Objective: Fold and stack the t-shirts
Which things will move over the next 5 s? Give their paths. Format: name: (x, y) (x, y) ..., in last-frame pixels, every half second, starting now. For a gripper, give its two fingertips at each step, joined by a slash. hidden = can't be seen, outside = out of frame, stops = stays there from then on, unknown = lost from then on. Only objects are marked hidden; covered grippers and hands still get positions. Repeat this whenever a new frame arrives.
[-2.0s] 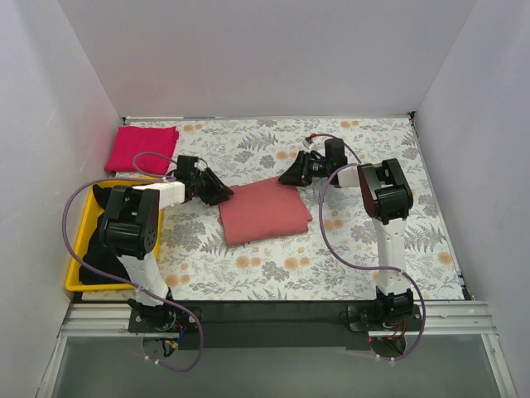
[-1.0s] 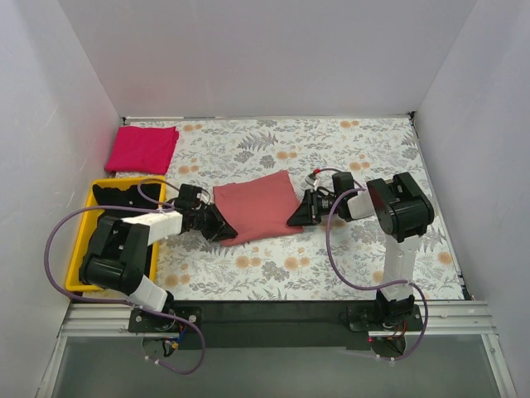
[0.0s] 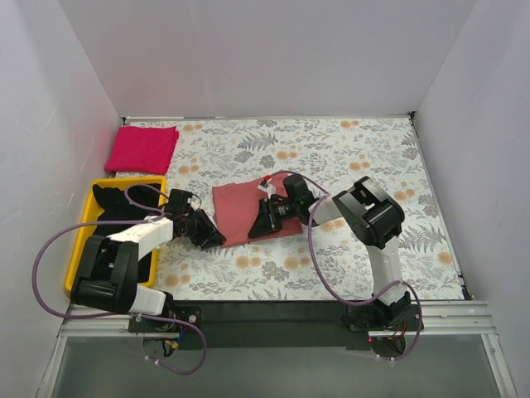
folded salmon-pink t-shirt: (258, 210) (258, 210) (258, 210) (258, 210) (258, 210) (258, 210) (258, 210) (259, 208) (261, 206) (258, 202) (240, 186)
robot's left gripper: (221, 242)/(225, 238) (215, 192)/(220, 187) (219, 190)/(223, 185) (198, 181)/(212, 169) (182, 222)/(204, 207) (183, 227)/(204, 212) (185, 231)/(206, 215) (205, 226)/(221, 205) (226, 225)/(237, 206) (229, 213)/(231, 211) (208, 180)/(211, 179)
robot's right gripper: (248, 234)/(250, 235) (270, 172)/(272, 173) (279, 176)/(281, 178) (284, 167)/(290, 167) (234, 231)/(245, 218) (222, 247)/(229, 232) (227, 237)/(227, 237) (233, 225)/(233, 225) (233, 227)/(233, 227) (232, 228)/(234, 225) (256, 244)/(266, 231)

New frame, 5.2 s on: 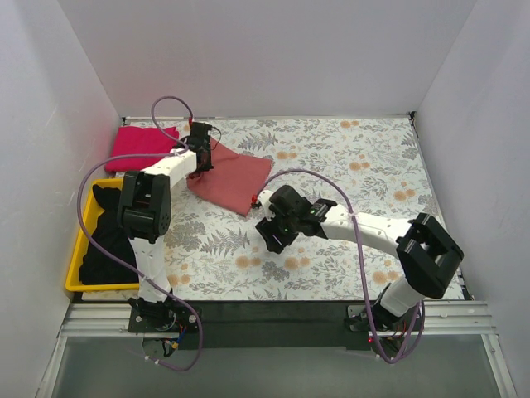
folded salmon-pink t-shirt: (229, 177) (201, 159) (187, 149) (174, 148) (158, 144) (152, 145) (146, 147) (142, 148) stops
robot's left gripper: (199, 168)/(202, 168) (168, 146)/(171, 146) (156, 127)/(159, 127) (145, 130)/(148, 130) (131, 117)/(133, 118) (119, 119)/(122, 119) (116, 139)/(119, 140) (103, 139)/(121, 139) (138, 129)/(165, 119) (137, 152)/(168, 138) (101, 205)/(130, 185)
robot's right gripper: (269, 248)/(279, 236) (294, 249)/(312, 240) (300, 247)/(319, 240) (299, 243)/(317, 236) (297, 242)/(315, 235) (297, 240)/(314, 234) (295, 240)/(313, 234) (296, 240)/(313, 233) (318, 206)/(343, 201) (369, 182)/(403, 184) (386, 203)/(420, 207)

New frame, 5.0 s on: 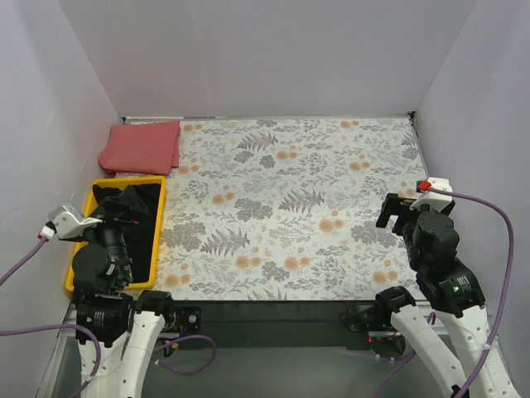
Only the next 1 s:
robot's left gripper: (100, 203)/(129, 183) (109, 213)/(138, 195) (117, 205)/(146, 188)

